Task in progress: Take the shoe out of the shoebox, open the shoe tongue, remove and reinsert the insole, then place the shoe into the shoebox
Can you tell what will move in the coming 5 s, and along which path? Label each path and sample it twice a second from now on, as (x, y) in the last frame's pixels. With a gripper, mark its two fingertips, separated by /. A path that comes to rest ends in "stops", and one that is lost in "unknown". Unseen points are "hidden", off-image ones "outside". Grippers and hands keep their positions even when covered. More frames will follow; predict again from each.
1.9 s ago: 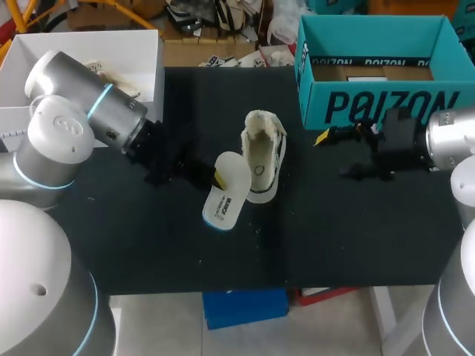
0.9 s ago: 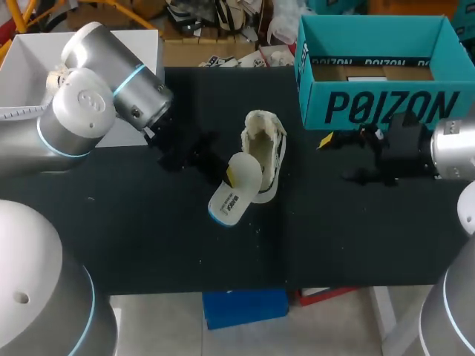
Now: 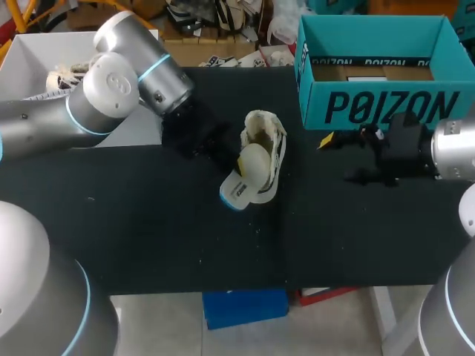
white insole with blue edge: (247, 177) (253, 170) (258, 165) (259, 167) (260, 169) (260, 164) (260, 162) (262, 160) stops
robot's left gripper: (243, 175)/(242, 176) (249, 165)/(248, 166) (256, 159)/(254, 160) (268, 156)/(252, 166) (260, 171)/(248, 177) (255, 173)/(253, 174) (252, 171)/(251, 172) (253, 164)/(252, 165) (259, 168)/(257, 169) (262, 171)/(260, 172) (259, 174)/(258, 175)

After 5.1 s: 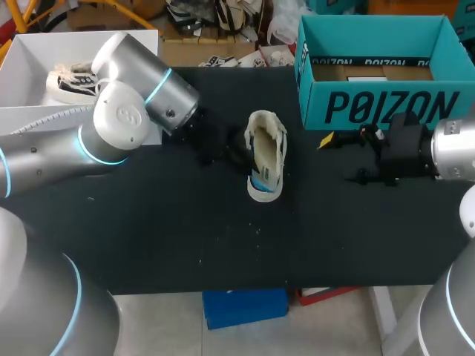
robot's left gripper: (260, 173)/(258, 174) (260, 167)/(259, 169) (258, 162)/(256, 164) (262, 165)/(255, 171) (273, 147)/(247, 169) (269, 155)/(259, 163) (265, 160)/(258, 164) (267, 156)/(256, 163) (267, 158)/(266, 159) (266, 166)/(264, 167) (260, 168)/(259, 169)

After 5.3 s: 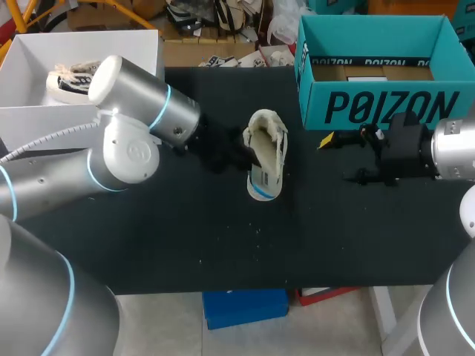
white insole with blue edge: (265, 165) (265, 162) (266, 159) stops
robot's left gripper: (261, 166)/(260, 167) (259, 160)/(258, 161) (264, 159)/(263, 160) (261, 156)/(260, 157) (270, 152)/(263, 161) (271, 164)/(260, 174) (263, 168)/(261, 169) (263, 164)/(261, 166) (266, 161)/(261, 165) (268, 130)/(247, 153) (266, 117)/(242, 144)

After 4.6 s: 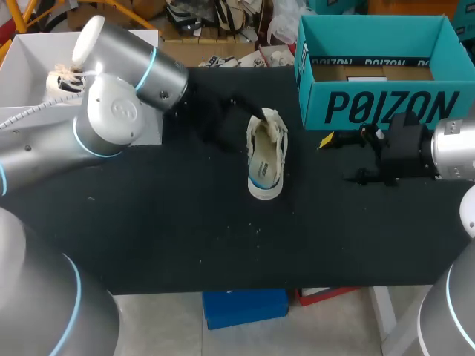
white insole with blue edge: (264, 156) (264, 156) (265, 156) (266, 156) (267, 153) (268, 151) stops
robot's left gripper: (267, 123)/(244, 148) (267, 123)/(243, 149) (265, 152)/(247, 168) (267, 164)/(258, 171) (263, 169)/(261, 171) (262, 165)/(260, 166) (263, 159)/(261, 161) (267, 157)/(265, 158) (270, 157)/(267, 158) (273, 156)/(263, 164) (269, 165)/(267, 167)

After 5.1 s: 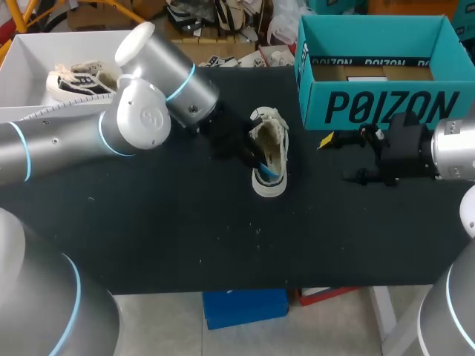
robot's left gripper: (268, 165)/(265, 167) (272, 163)/(269, 165) (277, 151)/(256, 168) (259, 165)/(256, 167) (259, 171)/(259, 171) (269, 174)/(269, 174) (272, 179)/(272, 179) (279, 169)/(278, 169) (272, 140)/(260, 145) (266, 136)/(232, 148) (255, 123)/(238, 132)

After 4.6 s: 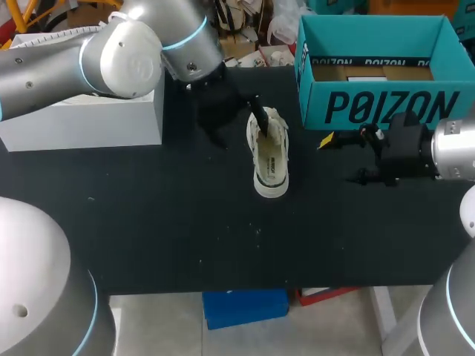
robot's left gripper: (266, 136)/(231, 147) (253, 121)/(242, 129) (251, 113)/(251, 113) (261, 115)/(261, 115) (271, 126)/(271, 126) (265, 121)/(265, 121) (237, 124)/(222, 137) (231, 118)/(204, 144) (222, 114)/(199, 145) (197, 113)/(182, 145) (184, 118)/(173, 154)

